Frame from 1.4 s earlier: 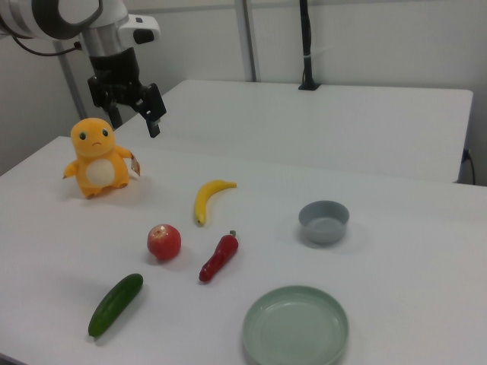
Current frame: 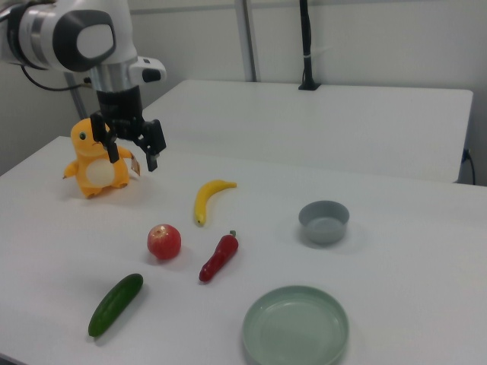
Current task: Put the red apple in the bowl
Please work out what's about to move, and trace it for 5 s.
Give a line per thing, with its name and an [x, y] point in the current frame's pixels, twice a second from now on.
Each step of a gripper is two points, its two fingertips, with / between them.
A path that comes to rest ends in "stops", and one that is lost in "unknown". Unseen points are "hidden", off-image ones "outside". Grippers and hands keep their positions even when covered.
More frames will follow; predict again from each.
red apple: [164, 243] [164, 243] [164, 243] [164, 243] [164, 243] [163, 242] [162, 241] [166, 235] [196, 211] [225, 188] [255, 177]
gripper: [153, 169]/[118, 162] [158, 193]/[125, 186] [171, 213]/[139, 206] [178, 223]/[148, 215] [175, 234]/[145, 227] [178, 239]/[149, 234] [176, 240]/[151, 237] [175, 233]/[150, 230] [192, 197]/[167, 194] [231, 174]/[207, 169] [275, 174]/[250, 168]

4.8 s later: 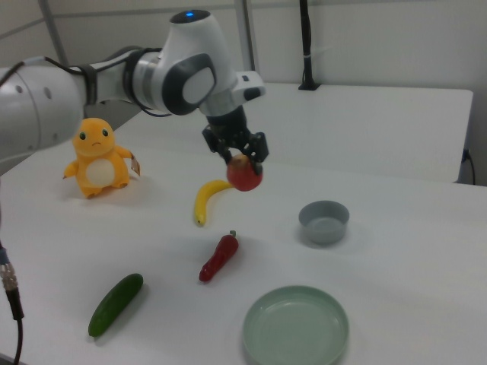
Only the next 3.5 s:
red apple: [244, 173] [273, 185] [302, 198] [319, 208] [321, 215] [322, 219] stops
gripper: [260, 172]/[234, 167] [301, 181]/[276, 177] [326, 199]/[300, 195] [334, 206]/[308, 202] [337, 210]/[306, 205] [334, 184]/[301, 179] [256, 135]/[219, 131] [157, 134]/[119, 128]

